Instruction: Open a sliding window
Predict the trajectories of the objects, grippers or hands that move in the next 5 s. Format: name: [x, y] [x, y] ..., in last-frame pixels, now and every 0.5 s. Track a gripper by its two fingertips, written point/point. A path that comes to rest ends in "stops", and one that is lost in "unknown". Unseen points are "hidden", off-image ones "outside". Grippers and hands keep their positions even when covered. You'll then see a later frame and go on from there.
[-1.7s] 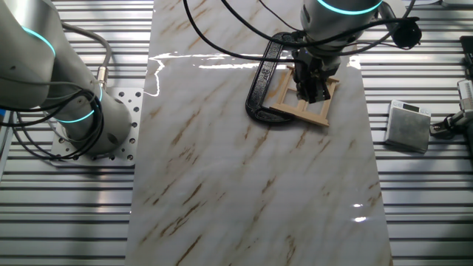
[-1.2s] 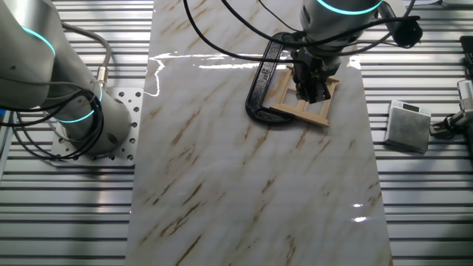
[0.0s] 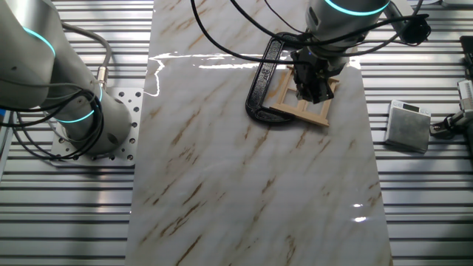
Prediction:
gripper: [300, 97]/[300, 97] [301, 97]/[301, 97] [300, 96]/[300, 96] [300, 96]/[300, 96] [303, 96]/[303, 96] [316, 89]/[316, 89] [323, 83]/[323, 83] [325, 80]/[325, 80] [325, 83]/[325, 83] stops

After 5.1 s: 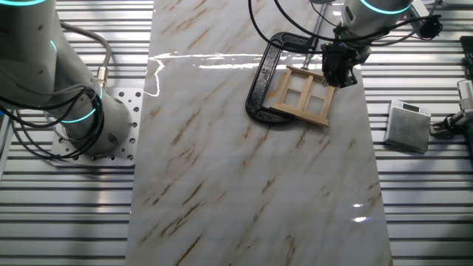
gripper: [326, 85]/[326, 85] [326, 85]/[326, 85] [326, 85]/[326, 85] [326, 85]/[326, 85] [324, 89]/[324, 89] [318, 92]/[318, 92] [315, 91]/[316, 95] [315, 92]/[316, 98] [315, 90]/[316, 99] [317, 87]/[318, 100] [317, 86]/[318, 100]

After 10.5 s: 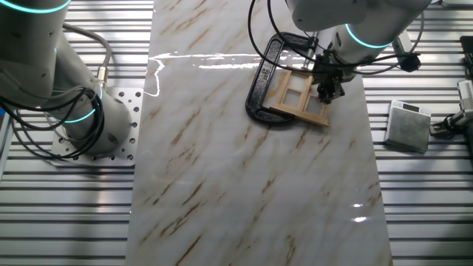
wooden sliding window sash: [320, 90] [320, 90] [320, 90] [316, 105] stops

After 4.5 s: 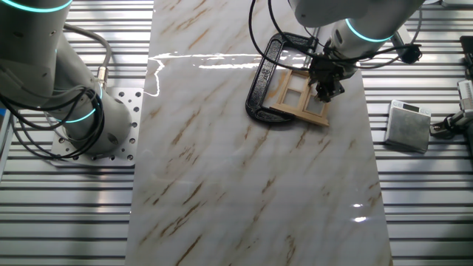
gripper: [311, 86]/[317, 98] [312, 86]/[317, 98] [311, 82]/[319, 101] [310, 80]/[318, 99] [310, 80]/[318, 99] [308, 80]/[317, 99] stops

